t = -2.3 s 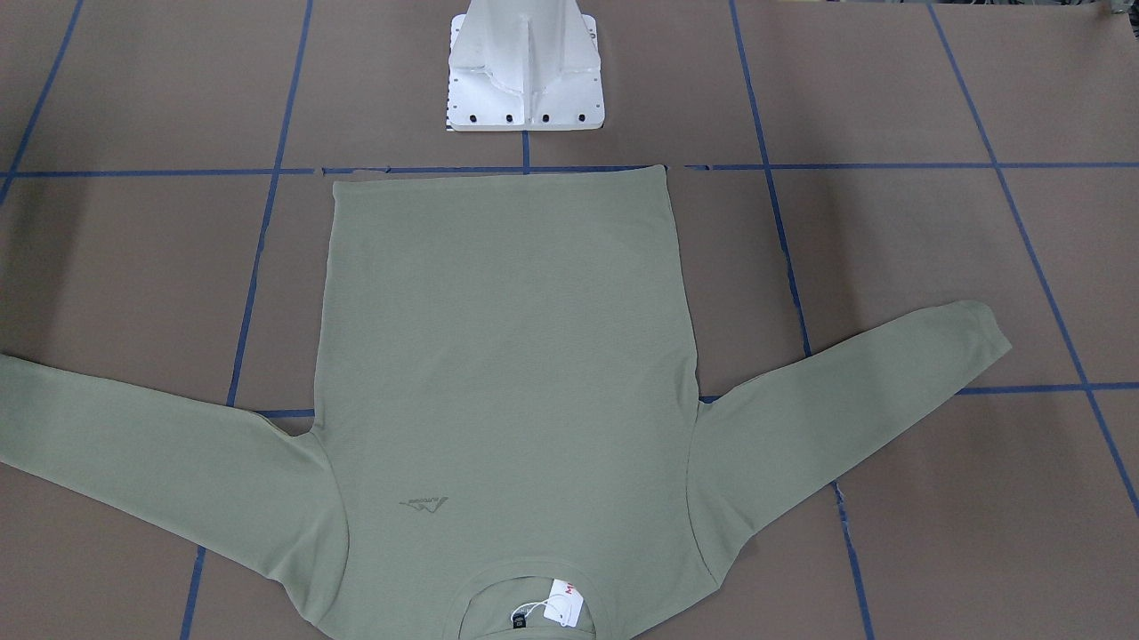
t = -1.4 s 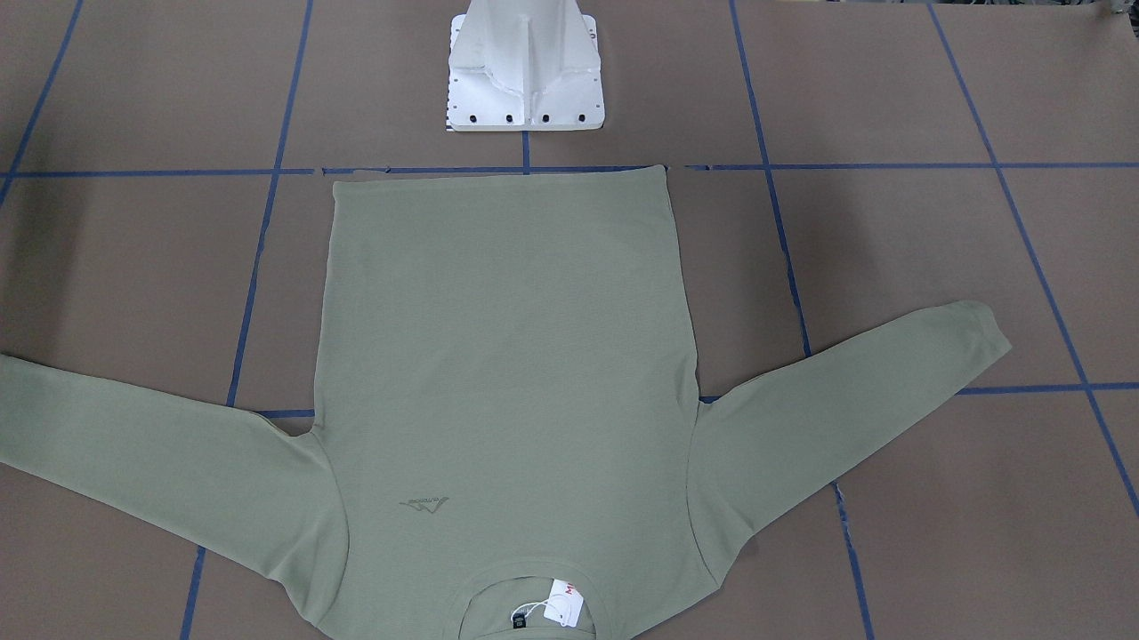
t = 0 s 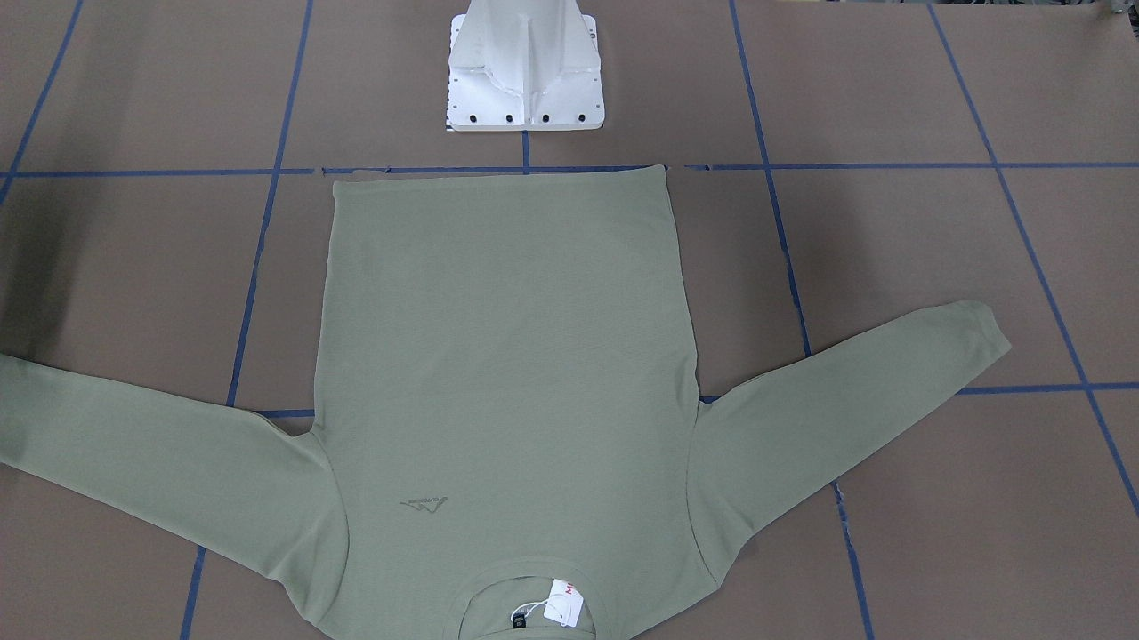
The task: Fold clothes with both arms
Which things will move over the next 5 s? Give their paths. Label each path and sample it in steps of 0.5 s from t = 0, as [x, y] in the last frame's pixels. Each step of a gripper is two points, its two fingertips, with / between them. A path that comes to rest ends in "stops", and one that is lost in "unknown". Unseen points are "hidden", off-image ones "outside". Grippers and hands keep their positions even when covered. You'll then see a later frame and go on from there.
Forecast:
green long-sleeve shirt: [505, 420] [505, 420] [505, 420] [505, 420] [505, 420] [505, 420] [505, 420] [516, 419] [532, 418] [547, 418] [554, 416]
robot's right gripper: outside outside [5, 385]/outside [3, 386]/outside outside outside outside outside [148, 432]/[144, 433] [355, 423]/[352, 425] [567, 384]/[564, 386]

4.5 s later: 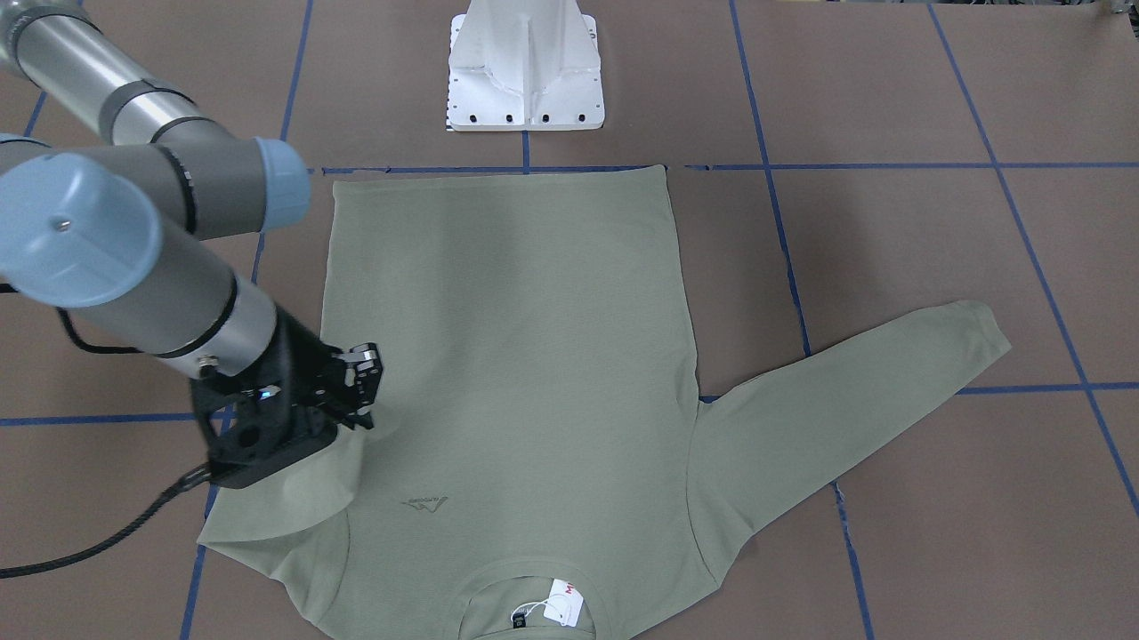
robot's left gripper: outside outside outside outside outside outside outside outside [1124, 319]/[1062, 317] [1069, 313]/[1017, 322] [1016, 303]/[971, 320]
robot's right gripper: [368, 422]/[365, 424] [576, 380]/[573, 382] [629, 348]/[626, 350] [652, 330]/[650, 331] [659, 331]/[657, 332] [694, 319]/[678, 329] [731, 289]/[666, 320] [670, 290]/[599, 311] [464, 297]/[386, 305] [238, 315]/[151, 325] [111, 305]/[19, 321]

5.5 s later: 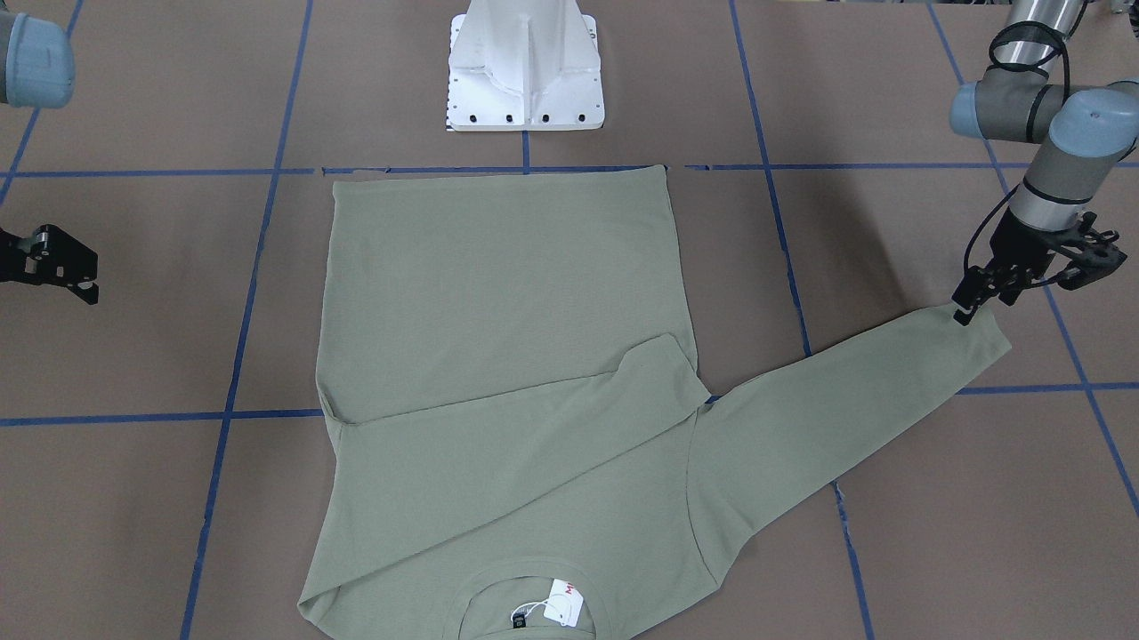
green long-sleeve shirt: [559, 414] [559, 414] [559, 414] [559, 414] [559, 414] [549, 415] [537, 416] [522, 414] [516, 412] stops
robot's left gripper: [1002, 305]/[959, 323] [999, 311]/[956, 328] [995, 315]/[956, 331] [974, 326]/[969, 328] [957, 317]/[956, 317] [892, 353]/[890, 353] [790, 402]/[788, 403] [572, 427]/[570, 428] [403, 353]/[401, 354] [388, 347]/[386, 348] [350, 309]/[319, 318]
robot's right gripper: [92, 297]/[1, 315] [89, 296]/outside [89, 291]/outside [89, 290]/outside [82, 290]/outside [55, 284]/outside [38, 272]/outside [37, 264]/outside stops

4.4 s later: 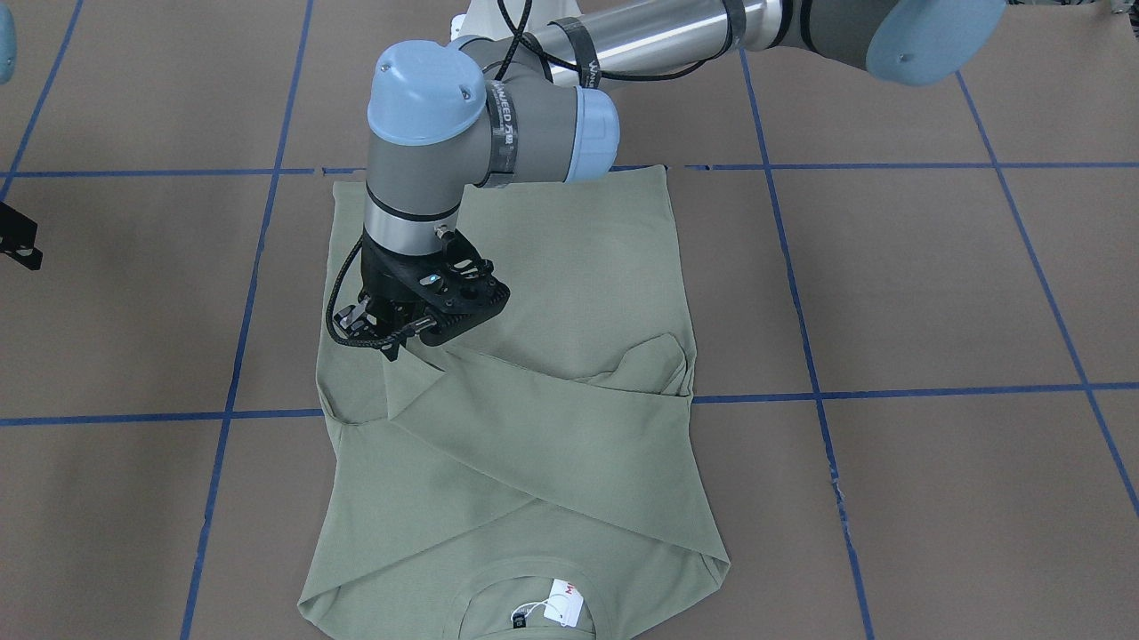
robot's left gripper: [393, 352]/[391, 353] [347, 313]/[325, 321] [395, 310]/[331, 324] [503, 319]/[437, 329] [654, 266]/[588, 266] [719, 227]/[654, 222] [723, 222]/[658, 217] stops
robot's right gripper: [36, 263]/outside [39, 264]/outside [44, 260]/outside [107, 256]/[25, 265] [254, 236]/[185, 237] [325, 195]/[266, 196] [353, 188]/[296, 190] [369, 186]/[314, 189] [371, 192]/[318, 194] [364, 194]/[322, 196] [354, 196]/[330, 197]

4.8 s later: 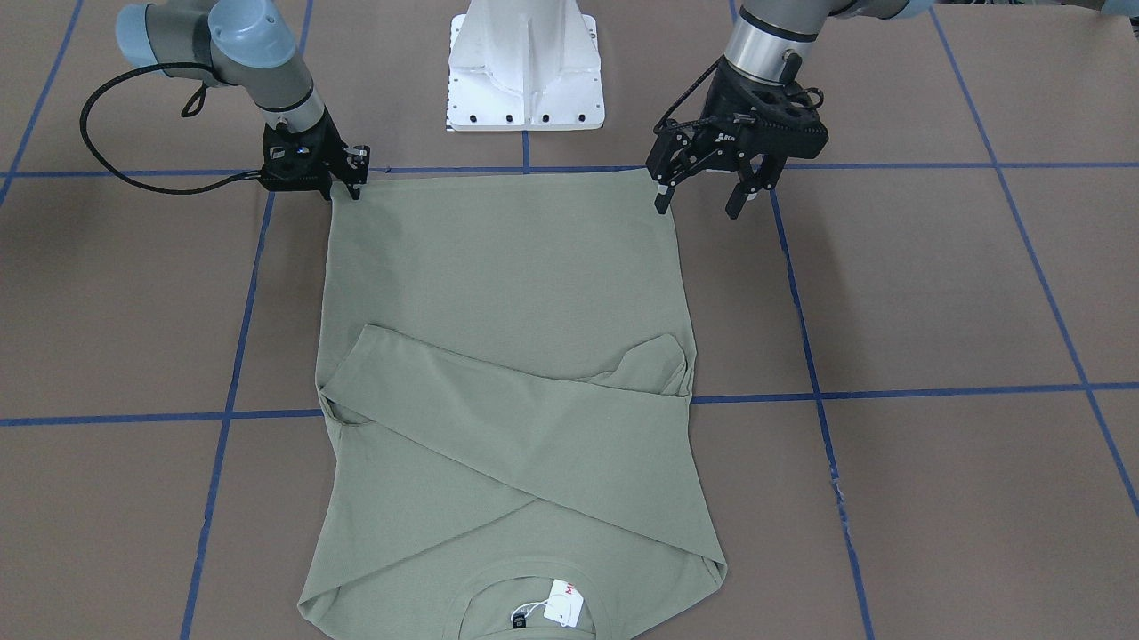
robot's left gripper: [727, 217]/[662, 211] [727, 217]/[662, 212] [728, 218]/[663, 213] [711, 207]/[652, 210] [671, 178]/[620, 187] [674, 179]/[626, 191] [672, 178]/[631, 189] [671, 175]/[637, 185] [666, 175]/[641, 181] [653, 175]/[649, 176] [657, 142]/[656, 143]
robot's right gripper: [355, 196]/[330, 197] [353, 196]/[333, 196] [350, 190]/[347, 190] [357, 178]/[355, 178] [360, 176]/[357, 176] [363, 176]/[361, 176] [364, 175]/[362, 175] [365, 173]/[362, 173] [364, 171]/[361, 172] [361, 171]/[359, 172] [358, 161]/[355, 161]

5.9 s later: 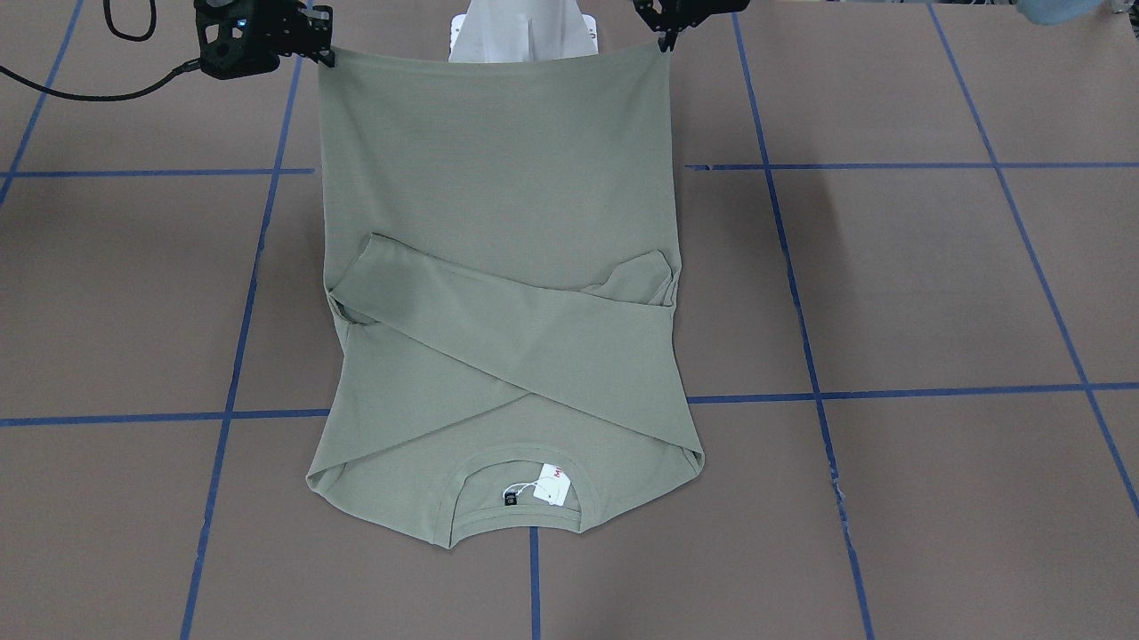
green long-sleeve shirt: [505, 293] [506, 322] [508, 354] [509, 390] [508, 397] [508, 401] stops
robot's left gripper: [665, 49]/[664, 49] [662, 76]/[660, 76] [706, 163]/[704, 163] [718, 264]/[716, 264] [716, 348]/[714, 348] [737, 415]/[735, 415] [738, 433]/[737, 433] [732, 452]/[731, 452] [729, 456]/[727, 456] [724, 458]/[722, 458] [749, 453]/[700, 462]
robot's right gripper: [331, 63]/[328, 63] [331, 108]/[329, 108] [327, 200]/[324, 200] [328, 311]/[325, 311] [333, 410]/[330, 409] [327, 449]/[324, 448] [316, 463]/[313, 462] [313, 471]/[310, 470] [309, 477]/[306, 475] [314, 482]/[309, 480] [343, 477]/[294, 462]

